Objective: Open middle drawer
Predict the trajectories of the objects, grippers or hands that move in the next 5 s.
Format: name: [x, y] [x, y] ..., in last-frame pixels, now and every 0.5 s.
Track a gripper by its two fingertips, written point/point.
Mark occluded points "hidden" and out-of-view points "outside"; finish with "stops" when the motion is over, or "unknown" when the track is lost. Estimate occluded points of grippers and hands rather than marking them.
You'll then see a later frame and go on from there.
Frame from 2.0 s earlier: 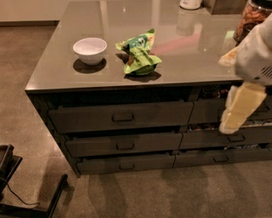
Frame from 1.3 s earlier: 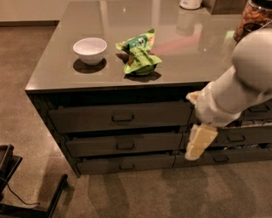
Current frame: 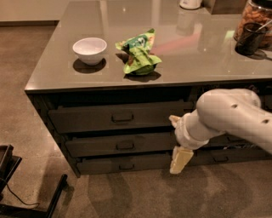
robot gripper: [170, 118]/[174, 172] [163, 123]/[166, 173] [159, 126]/[159, 172] [158, 127]/[159, 174] [156, 131]/[157, 175] [155, 133]/[156, 175] [155, 132]/[155, 173] [154, 131]/[153, 170] [153, 130]/[152, 168] [152, 130]/[151, 167] [150, 129]/[150, 165]

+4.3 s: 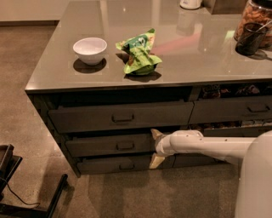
robot gripper: [152, 130]/[151, 167] [150, 130]/[150, 166] [149, 130]/[149, 165] [148, 130]/[148, 165] [147, 131]/[147, 164] [147, 131]/[148, 166] [147, 132]/[149, 168] [148, 133]/[149, 166] [148, 133]/[147, 158] [148, 133]/[148, 152] [148, 133]/[148, 149]

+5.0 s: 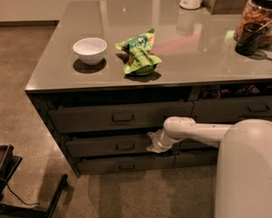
robot gripper: [148, 133]/[148, 149] [148, 133]/[148, 148] [148, 133]/[148, 146] [148, 133]/[148, 146] [148, 133]/[147, 146] [148, 134]/[147, 146] [147, 134]/[147, 146] [152, 134]/[153, 159] [156, 135]/[158, 172] [154, 134]/[157, 171] [153, 132]/[156, 170]

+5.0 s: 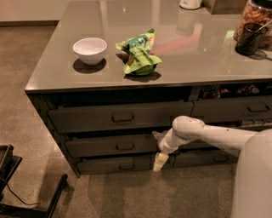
robot gripper: [153, 132]/[156, 170] [152, 130]/[155, 168] [152, 129]/[154, 167] [152, 128]/[153, 165] [152, 128]/[152, 163] [151, 129]/[152, 162] [150, 129]/[152, 163] [150, 130]/[152, 165] [150, 131]/[152, 165] [150, 131]/[151, 161] [150, 132]/[149, 152]

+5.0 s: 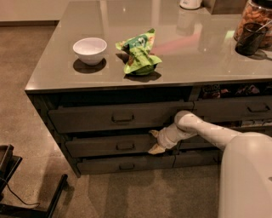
robot gripper: [150, 132]/[149, 152] [150, 132]/[149, 148] [150, 132]/[150, 146] [150, 132]/[150, 146] [150, 132]/[150, 146] [150, 132]/[149, 147] [150, 132]/[149, 148] [149, 132]/[151, 160] [150, 133]/[153, 171] [150, 133]/[152, 172] [148, 135]/[150, 174]

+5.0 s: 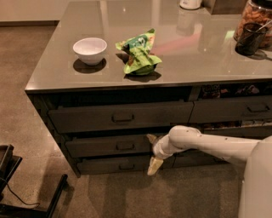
robot gripper: [148, 135]/[150, 174] [146, 138]/[148, 178] [146, 137]/[149, 178] [146, 136]/[151, 177] [147, 134]/[150, 175] [144, 132]/[146, 171] [140, 131]/[142, 169] [141, 130]/[142, 164] [140, 131]/[141, 157] [140, 132]/[140, 150] [139, 133]/[139, 147]

